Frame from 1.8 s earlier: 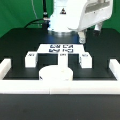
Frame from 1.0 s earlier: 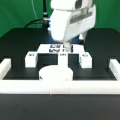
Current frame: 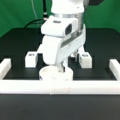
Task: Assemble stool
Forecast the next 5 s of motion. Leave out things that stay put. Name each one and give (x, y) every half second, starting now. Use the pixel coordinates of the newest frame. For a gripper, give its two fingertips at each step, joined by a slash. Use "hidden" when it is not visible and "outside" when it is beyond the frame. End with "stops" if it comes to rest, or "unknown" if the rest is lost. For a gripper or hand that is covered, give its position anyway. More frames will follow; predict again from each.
round white stool seat: (56, 75) (56, 75) (56, 75) (56, 75) (56, 75) (57, 75) (59, 75) (73, 75) (89, 75) (97, 75) (99, 75)
gripper: (62, 71)/(71, 63) (62, 71)/(72, 63) (61, 67)/(72, 60) (62, 70)/(72, 63) (63, 73)/(73, 65) (66, 72)/(70, 68) (68, 70)/(68, 70) (77, 70)/(77, 70) (96, 70)/(96, 70) (105, 71)/(105, 70) (103, 72)/(107, 66)

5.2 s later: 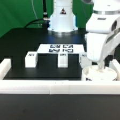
gripper: (103, 67)/(109, 60) (89, 53)/(98, 47) (85, 52)/(94, 47) (77, 57)/(92, 52) (77, 56)/(96, 53) (80, 58)/(99, 57) (79, 58)/(98, 57) (78, 57)/(97, 57) (77, 59)/(95, 59) (77, 60)/(94, 59) (83, 60)/(92, 59)

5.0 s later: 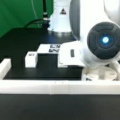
white stool leg with tags: hidden (91, 48) (94, 44) (97, 43) (102, 48) (109, 51) (114, 54) (116, 58) (114, 61) (112, 62) (113, 62)
gripper: (83, 60)/(92, 59) (85, 44)/(95, 43) (88, 49)/(99, 48) (91, 43)/(102, 42) (96, 46)/(108, 45) (104, 47)/(116, 46) (107, 50)/(119, 48) (110, 54)/outside (108, 58)/(119, 56) (107, 60)/(118, 58) (104, 61)/(119, 58)

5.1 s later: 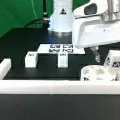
round white stool seat: (98, 75) (98, 75) (98, 75) (98, 75) (98, 75) (99, 75) (100, 75) (101, 75) stops
white stool leg with tags: (114, 62) (114, 62) (114, 62) (114, 62) (114, 62) (114, 62) (115, 62) (115, 62) (114, 62) (112, 61) (111, 61)
gripper: (103, 61)/outside (101, 55)/outside (102, 53)/outside (104, 55)/outside (106, 58)/outside (105, 59)/outside (108, 59)/outside (109, 58)/outside (108, 57)/outside (108, 56)/(119, 59) (108, 56)/(117, 59)

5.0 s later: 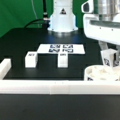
white stool leg with tags: (111, 61) (113, 61) (113, 60) (112, 60) stops
gripper: (108, 56)/(117, 59) (115, 56)/(117, 60) (116, 56)/(117, 61) (116, 45)/(119, 51) (114, 44)/outside (113, 45)/outside (112, 46)/outside (112, 49)/outside (113, 52)/outside (114, 57)/outside (110, 61)/(116, 54)

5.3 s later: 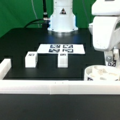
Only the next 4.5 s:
white stool leg with tags: (112, 60) (111, 61) (113, 61) (114, 61) (114, 61) (115, 62) (116, 62) (116, 62) stops
gripper: (110, 61)/(116, 55) (110, 60)/(116, 56) (108, 59)/(119, 57) (109, 58)/outside (109, 58)/outside (112, 57)/(119, 60) (114, 57)/(119, 61) (118, 57)/(118, 62) (117, 48)/outside (114, 47)/outside

